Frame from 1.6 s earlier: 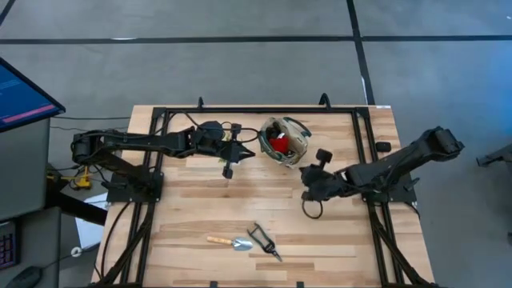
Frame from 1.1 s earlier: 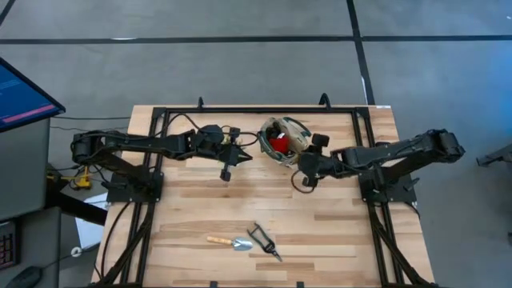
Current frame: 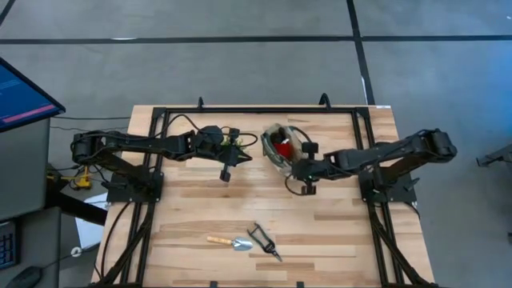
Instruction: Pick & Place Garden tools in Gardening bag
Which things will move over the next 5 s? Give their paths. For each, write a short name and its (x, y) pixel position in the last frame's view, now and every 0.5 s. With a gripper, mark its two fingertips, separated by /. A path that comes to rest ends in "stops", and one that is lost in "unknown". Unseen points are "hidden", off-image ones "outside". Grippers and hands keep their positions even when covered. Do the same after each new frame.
beige and green gardening bag: (284, 149) (288, 172) (291, 186) (291, 189) stops
robot's left gripper: (252, 158)/(252, 159) (253, 157)/(253, 157) (254, 157)/(254, 157) (254, 157)/(254, 157) (254, 160)/(254, 160) (252, 196)/(252, 196) (239, 222)/(239, 222) (234, 233)/(234, 233) (238, 238)/(238, 238) (231, 240)/(230, 242) (220, 237)/(219, 244)
robot's right gripper: (295, 167)/(295, 167) (301, 195)/(301, 195) (306, 210)/(306, 210) (307, 207)/(307, 199) (318, 202)/(318, 198) (317, 208)/(317, 208) (317, 215)/(317, 215) stops

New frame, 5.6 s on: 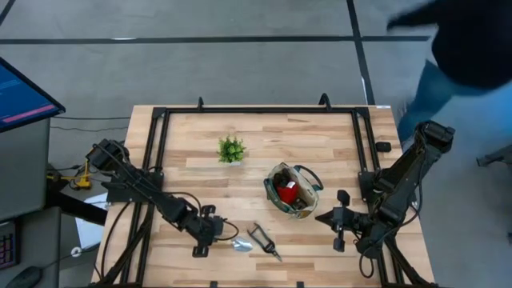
trowel with wooden handle: (230, 242) (230, 242) (231, 241) (231, 239) (231, 228) (241, 197) (257, 184) (267, 179) (270, 179) (272, 179) (274, 181)
robot's left gripper: (217, 235)/(216, 242) (217, 235)/(216, 242) (218, 236)/(218, 240) (216, 240)/(215, 243) (217, 229)/(217, 232) (232, 192)/(233, 195) (253, 179)/(255, 182) (259, 179)/(260, 182) (260, 180)/(261, 183) (260, 180)/(261, 183) (259, 180)/(261, 187)
robot's right gripper: (316, 218)/(316, 218) (316, 218)/(316, 218) (316, 219)/(316, 219) (316, 219)/(316, 219) (315, 220)/(315, 220) (311, 222)/(311, 222) (296, 188)/(298, 184) (281, 185)/(285, 174) (278, 180)/(280, 174) (279, 178)/(279, 178) (280, 182)/(280, 182)

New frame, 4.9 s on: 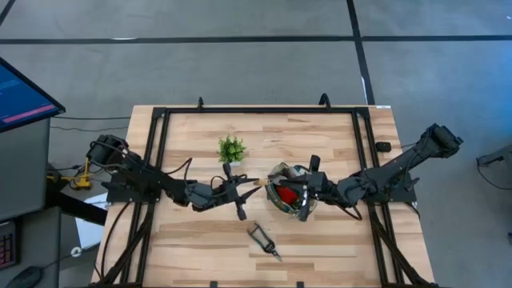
trowel with wooden handle: (274, 180) (277, 183) (280, 186) (282, 188) (283, 189) (285, 190) hidden hidden hidden hidden hidden
robot's left gripper: (259, 179)/(261, 185) (256, 184)/(259, 194) (250, 180)/(255, 190) (249, 179)/(254, 189) (249, 179)/(254, 189) (249, 179)/(254, 189) (249, 180)/(254, 189) (249, 180)/(254, 189) (249, 180)/(254, 189) (249, 180)/(254, 189) (250, 191)/(253, 201)
robot's right gripper: (279, 181)/(279, 181) (281, 182)/(281, 182) (274, 186)/(274, 186) (273, 187)/(273, 187) (276, 184)/(276, 184) (273, 184)/(273, 184) (271, 187)/(271, 187) (274, 189)/(274, 189) (274, 190)/(274, 190) (274, 193)/(275, 186) (288, 202)/(288, 201)

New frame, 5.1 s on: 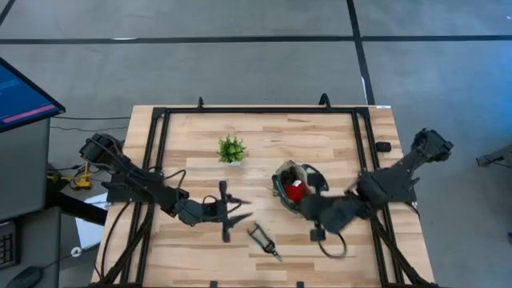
dark pruning shears: (265, 242) (265, 242) (265, 242) (265, 242) (265, 242) (265, 242) (264, 241) (263, 239) (261, 226) (258, 207) (255, 188)
robot's left gripper: (252, 201)/(253, 211) (241, 231)/(241, 231) (245, 250)/(245, 250) (253, 247)/(253, 247) (255, 238)/(254, 239) (257, 234)/(252, 241) (255, 236)/(252, 242) (256, 237)/(254, 242) (251, 230)/(251, 230) (243, 203)/(243, 203) (246, 196)/(246, 196)
robot's right gripper: (292, 206)/(292, 206) (295, 224)/(295, 224) (301, 229)/(301, 229) (307, 231)/(307, 231) (300, 232)/(300, 232) (300, 232)/(300, 232) (301, 232)/(301, 232) (301, 231)/(301, 231) (302, 233)/(302, 233) (300, 229)/(300, 229) (288, 201)/(288, 201)

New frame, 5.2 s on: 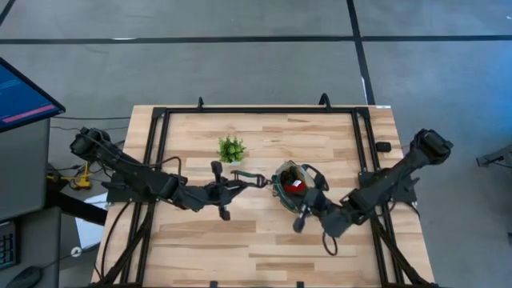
dark pruning shears: (254, 180) (255, 175) (257, 170) (258, 166) (258, 162) (259, 159) (260, 159) (260, 159) (270, 157) (293, 159) (302, 172)
robot's left gripper: (246, 184)/(246, 184) (244, 180)/(245, 181) (243, 180)/(244, 180) (252, 171)/(252, 171) (253, 163)/(253, 164) (253, 163)/(253, 164) (253, 164)/(253, 164) (252, 163)/(253, 166) (250, 161)/(254, 173) (242, 167)/(245, 178) (243, 170)/(244, 176)
robot's right gripper: (284, 193)/(284, 193) (278, 210)/(278, 210) (302, 185)/(302, 185) (294, 180)/(294, 180) (274, 166)/(275, 160) (268, 167)/(270, 154) (269, 157)/(269, 155) (269, 156)/(270, 155) (276, 152)/(277, 151) (304, 150)/(305, 149) (306, 163)/(307, 162)

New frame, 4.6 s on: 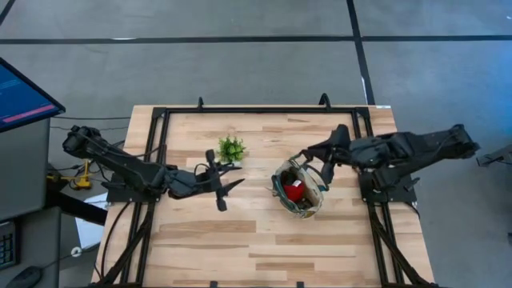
dark pruning shears: (298, 160) (302, 175) (301, 177) (298, 179) (295, 183) hidden hidden hidden hidden hidden hidden
robot's left gripper: (242, 168)/(245, 177) (243, 170)/(244, 176) (242, 172)/(243, 176) (242, 173)/(243, 176) (241, 174)/(242, 177) (241, 174)/(241, 177) (240, 174)/(240, 177) (235, 173)/(235, 173) (210, 177)/(210, 177) (210, 167)/(210, 167) (193, 154)/(193, 154)
robot's right gripper: (307, 150)/(308, 149) (305, 165)/(306, 164) (307, 170)/(308, 169) (300, 176)/(301, 175) (293, 183)/(293, 182) (292, 184)/(295, 179) (289, 176)/(289, 173) (297, 175)/(297, 175) (307, 173)/(307, 172) (316, 164)/(316, 163) (325, 160)/(325, 160)

